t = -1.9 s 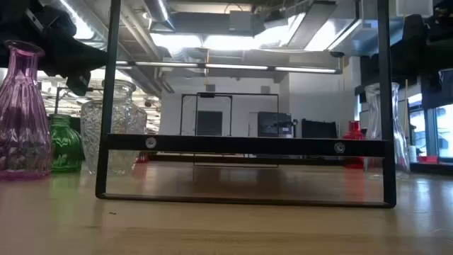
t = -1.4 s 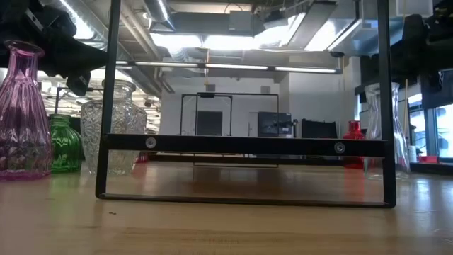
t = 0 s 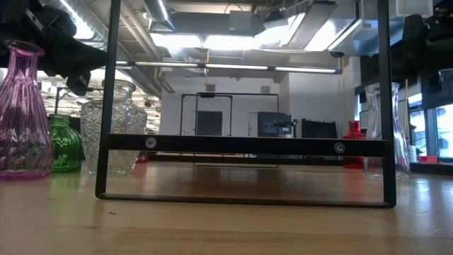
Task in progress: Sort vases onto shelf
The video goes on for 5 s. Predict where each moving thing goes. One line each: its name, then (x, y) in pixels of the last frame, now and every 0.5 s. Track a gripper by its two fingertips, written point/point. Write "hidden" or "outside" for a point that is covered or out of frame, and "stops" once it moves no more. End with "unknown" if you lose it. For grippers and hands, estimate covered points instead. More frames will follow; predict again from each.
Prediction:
smooth clear glass vase: (386, 132) (386, 132) (386, 132) (386, 132) (386, 132) (386, 132) (386, 132) (386, 132) (386, 132) (386, 132) (380, 124)
robot's left gripper: (113, 59)/(113, 59) (113, 59)/(113, 59) (109, 16)/(109, 16) outside outside outside outside (142, 11)/(142, 11) (152, 21)/(152, 21) (153, 24)/(153, 24) (156, 23)/(156, 23)
robot's right gripper: (372, 64)/(372, 65) (372, 58)/(373, 58) (380, 31)/(380, 32) outside outside outside (321, 7)/(330, 18) (352, 44)/(361, 53) (379, 62)/(390, 70) (381, 91)/(392, 97) (384, 91)/(385, 92)

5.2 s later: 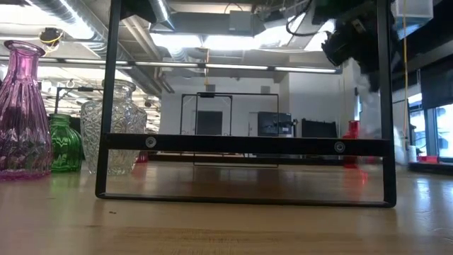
smooth clear glass vase: (377, 119) (324, 113) (271, 106) (268, 109) (265, 112) stops
textured clear glass vase: (114, 128) (114, 128) (114, 128) (114, 128) (114, 128) (114, 128) (114, 128) (114, 128) (117, 128) (147, 99) (185, 97)
robot's left gripper: (156, 23)/(156, 23) (156, 23)/(156, 23) (154, 22)/(154, 22) (154, 22)/(154, 22) (154, 22)/(154, 22) (146, 21)/(146, 21) (112, 54)/(112, 53) (125, 80)/(127, 61) (121, 109)/(123, 100) (146, 71)/(146, 70) (189, 67)/(189, 66)
robot's right gripper: (371, 85)/(372, 85) (298, 63)/(298, 63) (275, 78)/(275, 78) (268, 83)/(269, 83) (264, 84)/(266, 86) (263, 67)/(265, 70) (269, 30)/(272, 33) (291, 20)/(294, 23) (297, 14)/(300, 16) (298, 16)/(301, 18) (299, 17)/(302, 19)

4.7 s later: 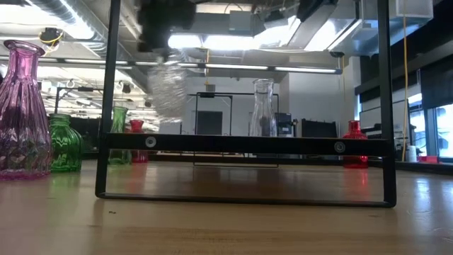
textured clear glass vase: (168, 87) (195, 103) (212, 108) (211, 111) (210, 115) (210, 115) (210, 115) (219, 115) (226, 115) stops
robot's left gripper: (168, 59)/(169, 58) (192, 79)/(193, 78) (207, 84)/(208, 82) (206, 90)/(208, 86) (205, 90)/(208, 85) (183, 79)/(184, 77) (182, 111)/(182, 111) (202, 105)/(202, 105) (210, 103)/(210, 103) (207, 107)/(207, 107) (213, 105)/(213, 105)

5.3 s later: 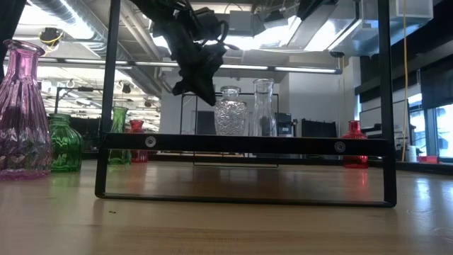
smooth clear glass vase: (263, 113) (263, 113) (267, 113) (269, 113) stops
textured clear glass vase: (231, 115) (234, 115) (224, 118) (216, 121) (209, 125) (197, 128) (193, 128) (196, 128) (200, 127) stops
robot's left gripper: (214, 104)/(214, 104) (220, 103)/(220, 103) (201, 109)/(201, 109) (207, 104)/(207, 104) (206, 104)/(206, 104) (174, 100)/(174, 100) (145, 128)/(145, 128) (164, 127)/(164, 127) (170, 113)/(170, 113) (172, 111)/(174, 109) (170, 119)/(178, 111)

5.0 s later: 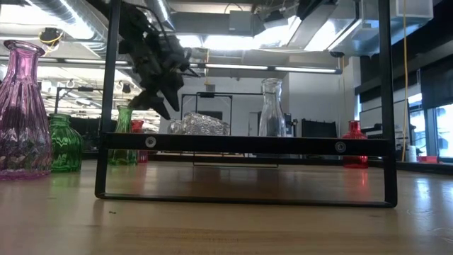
textured clear glass vase: (200, 127) (200, 127) (202, 128) (205, 128) (207, 128) (207, 128) (204, 123) (206, 122) (212, 124) (216, 126) (216, 126)
robot's left gripper: (170, 119)/(178, 111) (172, 121)/(180, 113) (172, 119)/(180, 110) (176, 130)/(183, 123) (177, 131)/(181, 127) (180, 130)/(183, 126) (176, 112)/(177, 112) (183, 81)/(183, 80) (179, 82)/(179, 82) (201, 95)/(202, 92) (205, 118)/(212, 107)

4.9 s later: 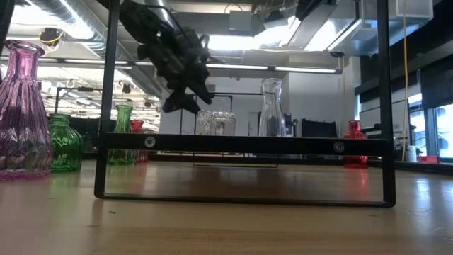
black metal frame shelf: (244, 113) (247, 113) (250, 114) (255, 116) (262, 118) (268, 119) stops
robot's left gripper: (203, 115)/(210, 104) (209, 121)/(216, 108) (205, 118)/(212, 103) (196, 124)/(206, 110) (187, 128)/(197, 121) (189, 122)/(197, 115) (182, 107)/(191, 100) (182, 115)/(191, 106) (184, 118)/(193, 107) (180, 119)/(190, 108) (190, 111)/(192, 109)

